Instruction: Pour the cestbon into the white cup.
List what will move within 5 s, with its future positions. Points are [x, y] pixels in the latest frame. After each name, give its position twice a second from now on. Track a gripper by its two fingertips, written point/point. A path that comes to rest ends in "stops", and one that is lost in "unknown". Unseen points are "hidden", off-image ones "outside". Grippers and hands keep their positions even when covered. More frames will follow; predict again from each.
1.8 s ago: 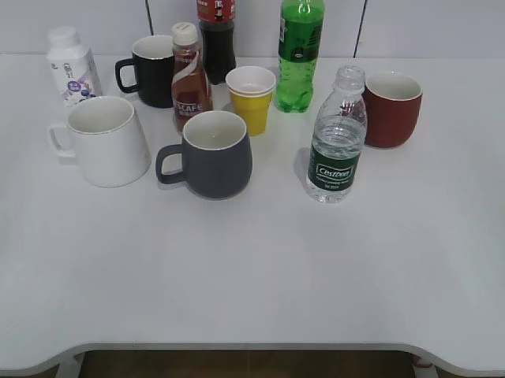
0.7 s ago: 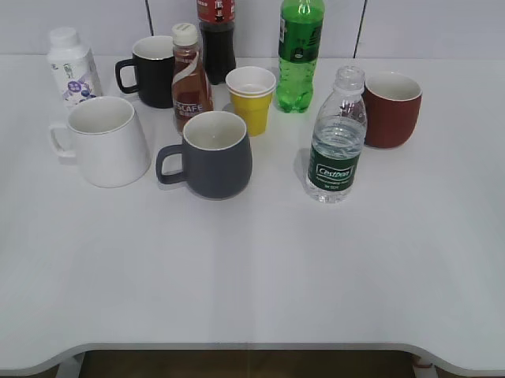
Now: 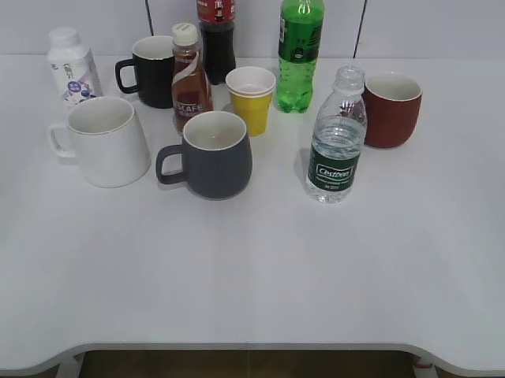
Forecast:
white mug: [104, 142] [104, 142] [104, 142] [104, 142] [105, 137] [101, 120] [92, 110] [83, 113] [84, 112] [100, 124] [138, 161]
Cestbon water bottle: [337, 138] [337, 138] [337, 138] [337, 138] [337, 138] [337, 138] [337, 138] [337, 138] [338, 138] [333, 136] [305, 118]
robot's left gripper: outside outside outside/[23, 122] [24, 146]/[54, 151] [52, 118]/[68, 121] [68, 120]/[71, 120] [40, 69]/[43, 70] [33, 92]/[37, 93] [34, 76]/[38, 78] [51, 83]/[54, 85] [122, 130]/[125, 133]
robot's right gripper: outside outside outside outside outside outside outside [449, 94]/[497, 87] [350, 175]/[394, 163] [304, 149]/[338, 143] [282, 139]/[309, 114]

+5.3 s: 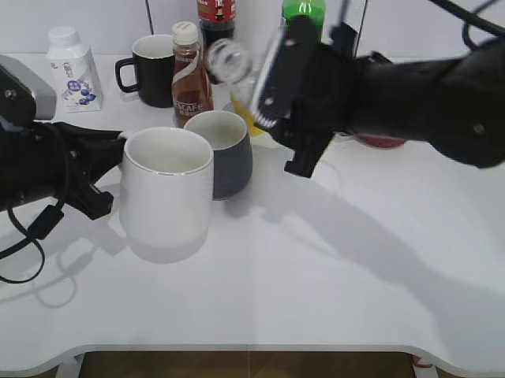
white mug: [163, 187] [176, 196] [182, 200] [182, 200] [183, 198] [182, 194] [122, 114] [109, 114] [108, 131] [106, 148] [106, 151]
Cestbon water bottle: [282, 98] [264, 102] [254, 95] [250, 79] [254, 82] [261, 88] [336, 83] [352, 97] [353, 114] [355, 130] [354, 138]
robot's left gripper: [126, 142]/[129, 144] [141, 148]/[144, 151] [146, 151]/[149, 154] [147, 150]/[149, 153] [147, 150]/[149, 153] [145, 146]/[148, 149] [70, 70]/[73, 71] [45, 105]/[49, 106] [59, 125]/[62, 126] [53, 150]/[61, 152] [38, 165]/[56, 170]
robot's right gripper: [264, 121]/[278, 81] [252, 114]/[250, 71] [244, 89]/[236, 47] [245, 80]/[234, 38] [250, 76]/[239, 35] [247, 113]/[257, 73] [311, 89]/[344, 77] [317, 164]/[347, 153] [314, 154]/[344, 144] [313, 154]/[344, 144] [320, 148]/[351, 138]

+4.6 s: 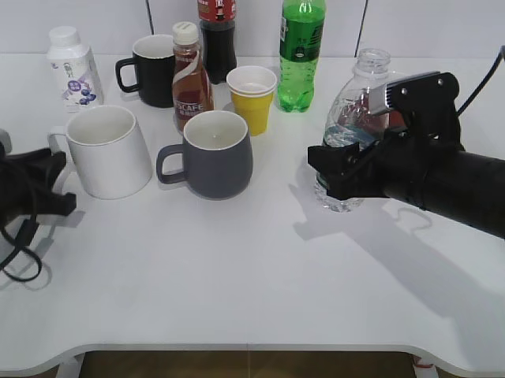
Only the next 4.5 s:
Cestbon water bottle: [355, 133] [354, 139] [353, 144] stops
robot's left gripper: [51, 156]/[62, 159] [33, 165]/[51, 170] [13, 139]/[33, 144] outside outside stops
robot's right gripper: [313, 154]/[344, 144] [325, 143]/[357, 134] [319, 163]/[349, 152] [334, 107]/[383, 88] [468, 110]/outside outside stops

